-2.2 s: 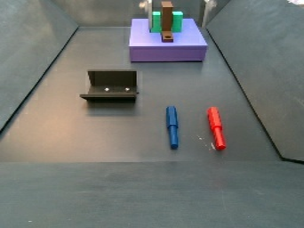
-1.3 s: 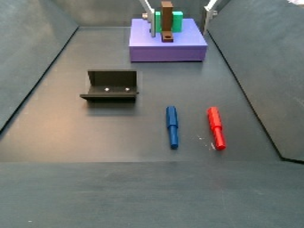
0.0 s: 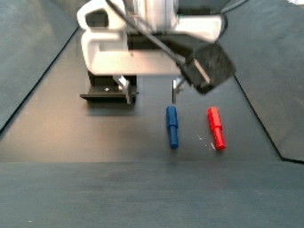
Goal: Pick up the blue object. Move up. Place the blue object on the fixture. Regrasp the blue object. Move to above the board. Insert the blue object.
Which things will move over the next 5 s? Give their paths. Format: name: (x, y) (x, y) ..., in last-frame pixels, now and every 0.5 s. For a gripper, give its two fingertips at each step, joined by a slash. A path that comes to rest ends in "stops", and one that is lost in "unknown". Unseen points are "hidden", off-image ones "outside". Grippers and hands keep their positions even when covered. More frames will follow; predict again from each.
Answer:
blue peg: (172, 127) (172, 127) (172, 127) (172, 127) (173, 126) (175, 126) (176, 124) (177, 115) (169, 97) (147, 71) (124, 46)
gripper: (131, 100)/(171, 101) (142, 109)/(180, 111) (147, 110)/(184, 112) (150, 114)/(186, 117) (161, 117)/(178, 117) (163, 115)/(180, 116) (165, 115)/(182, 115) (168, 100)/(185, 101) (155, 85)/(172, 86) (130, 56)/(147, 57) (114, 33)/(131, 35)

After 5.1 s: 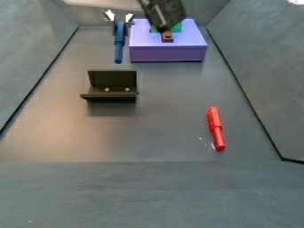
blue peg: (119, 41) (115, 49) (110, 57) (108, 65) (110, 71) stops
gripper: (111, 32)/(127, 33) (97, 31)/(114, 32) (94, 41)/(111, 42) (98, 50)/(114, 51) (101, 57)/(117, 58) (102, 59)/(118, 60) (103, 61)/(118, 63) (93, 61)/(127, 64) (88, 47)/(124, 49) (78, 40)/(115, 43) (76, 39)/(115, 42)

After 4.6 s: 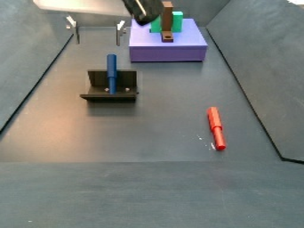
blue peg: (112, 73) (112, 73) (112, 73) (112, 73) (112, 73) (111, 73) (110, 73) (109, 72) (109, 71) (109, 69) (104, 37)
gripper: (77, 40)/(115, 43) (76, 38)/(115, 41) (78, 36)/(116, 38) (79, 35)/(117, 36) (84, 47)/(120, 47) (89, 64)/(123, 64) (90, 65)/(124, 64) (100, 63)/(115, 63) (101, 63)/(116, 62) (99, 59)/(115, 59) (93, 26)/(111, 26)

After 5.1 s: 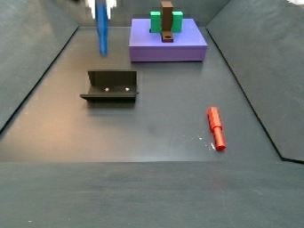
blue peg: (102, 29) hidden hidden hidden hidden hidden hidden (164, 2) (164, 3) stops
gripper: (90, 12)/(109, 12) outside outside outside outside outside outside outside outside outside outside

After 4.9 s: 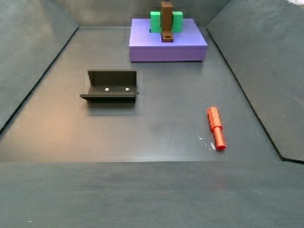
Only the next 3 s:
blue peg: (165, 5) (165, 5) (165, 6) (164, 6) (164, 7) (164, 12) (164, 15)
gripper: outside outside outside outside outside (156, 3)/(167, 4) (157, 8)/(167, 8)

